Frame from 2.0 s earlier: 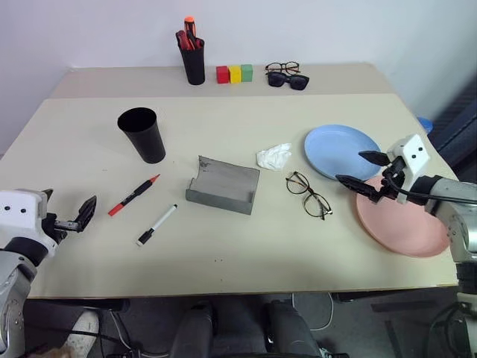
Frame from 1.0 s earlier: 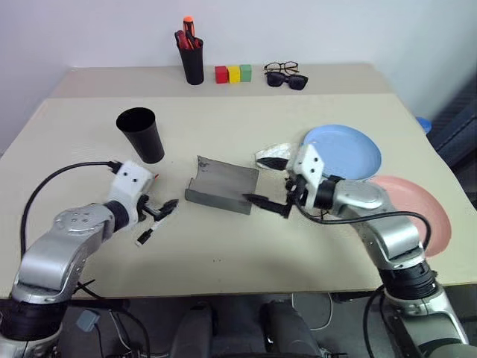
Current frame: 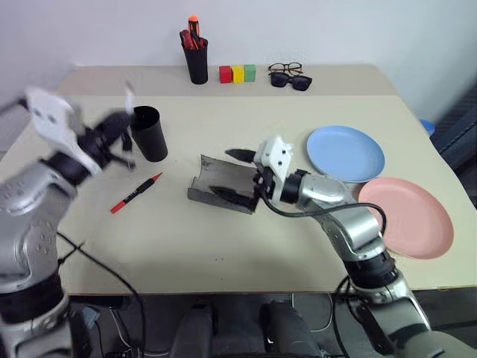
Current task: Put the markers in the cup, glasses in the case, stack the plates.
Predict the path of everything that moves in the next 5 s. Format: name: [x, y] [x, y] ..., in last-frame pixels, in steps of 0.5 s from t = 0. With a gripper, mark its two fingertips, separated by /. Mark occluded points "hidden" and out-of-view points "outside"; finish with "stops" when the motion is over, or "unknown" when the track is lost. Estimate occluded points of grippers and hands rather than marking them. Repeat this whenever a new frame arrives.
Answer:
white marker with black cap: [128, 119] [114, 88] hidden [141, 136] [141, 136] [141, 136] hidden hidden hidden [141, 136] [141, 136]
red and black marker: [133, 195] [133, 195] [133, 195] [133, 195] [127, 197] [151, 156] [146, 132] [139, 130] hidden [142, 129] [142, 129]
gray glasses case: [221, 185] [221, 185] [221, 185] [221, 185] [221, 185] [221, 185] [221, 185] [221, 185] [220, 185] [214, 182] [207, 185]
left gripper: [125, 113]/[133, 116] [107, 76]/[116, 75] [108, 86]/[133, 87] [96, 158]/[131, 172] [139, 183]/[145, 186] [159, 138]/[165, 140] [135, 103]/[150, 105] [110, 89]/[136, 91] [146, 118]/[168, 134] [199, 183]/[207, 203] [202, 200]/[207, 212]
right gripper: [224, 151]/[209, 187] [201, 127]/[177, 156] [201, 126]/[177, 156] [204, 126]/[180, 156] [206, 133]/[183, 163] [209, 133]/[186, 162] [205, 132]/[182, 161] [202, 130]/[179, 161] [219, 144]/[201, 178] [238, 167]/[228, 205] [246, 170]/[235, 206]

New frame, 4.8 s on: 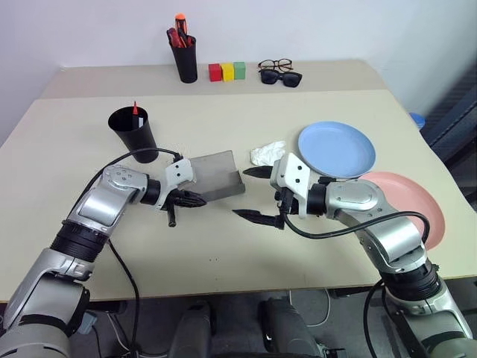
gray glasses case: [209, 178] [205, 194] [205, 195] [205, 195] [205, 195] [205, 195] [205, 195] [205, 195] [208, 195] [210, 195] [212, 203]
thin round-framed glasses: hidden [308, 195] [308, 195] [308, 195] [308, 194] [259, 176] [209, 182] [205, 198] [212, 201] stops
left gripper: [202, 195]/[207, 203] [201, 206]/[206, 226] [181, 194]/[191, 217] [185, 192]/[195, 217] [188, 192]/[198, 218] [158, 195]/[173, 216] [128, 201]/[148, 219] [121, 196]/[142, 213] [152, 164]/[165, 173] [198, 161]/[202, 164] [211, 186]/[215, 192]
right gripper: [242, 172]/[232, 210] [252, 166]/[240, 201] [289, 169]/[272, 188] [309, 179]/[291, 193] [314, 185]/[305, 192] [264, 168]/[260, 172] [214, 172]/[210, 176] [208, 189]/[204, 193] [218, 168]/[214, 185] [250, 169]/[242, 195] [254, 151]/[244, 176]

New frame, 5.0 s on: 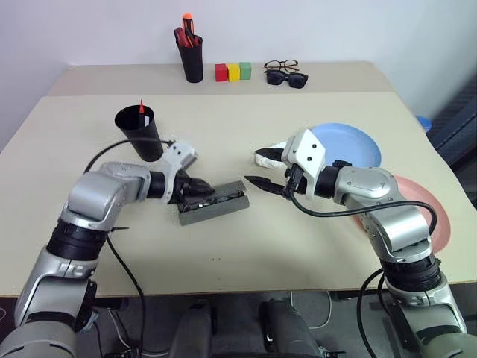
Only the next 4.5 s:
blue plate: [341, 151] [341, 151] [343, 151] [347, 141] [396, 167] [420, 216] [408, 214] stops
crumpled white tissue: [273, 156] [273, 156] [273, 156] [273, 156] [273, 156] [273, 156] [273, 156] [269, 155] [339, 163] [373, 195]
left gripper: [211, 186]/[215, 192] [212, 188]/[216, 196] [203, 186]/[209, 193] [207, 185]/[213, 193] [213, 179]/[219, 187] [221, 177]/[225, 185] [183, 187]/[188, 194] [178, 187]/[183, 194] [196, 178]/[202, 185] [183, 172]/[190, 179]
right gripper: [254, 151]/[244, 176] [277, 148]/[265, 165] [302, 156]/[292, 170] [317, 156]/[311, 167] [365, 184]/[359, 191] [397, 206]/[374, 225] [295, 165]/[274, 182] [267, 156]/[259, 164] [336, 166]/[330, 171] [374, 156]/[350, 168]

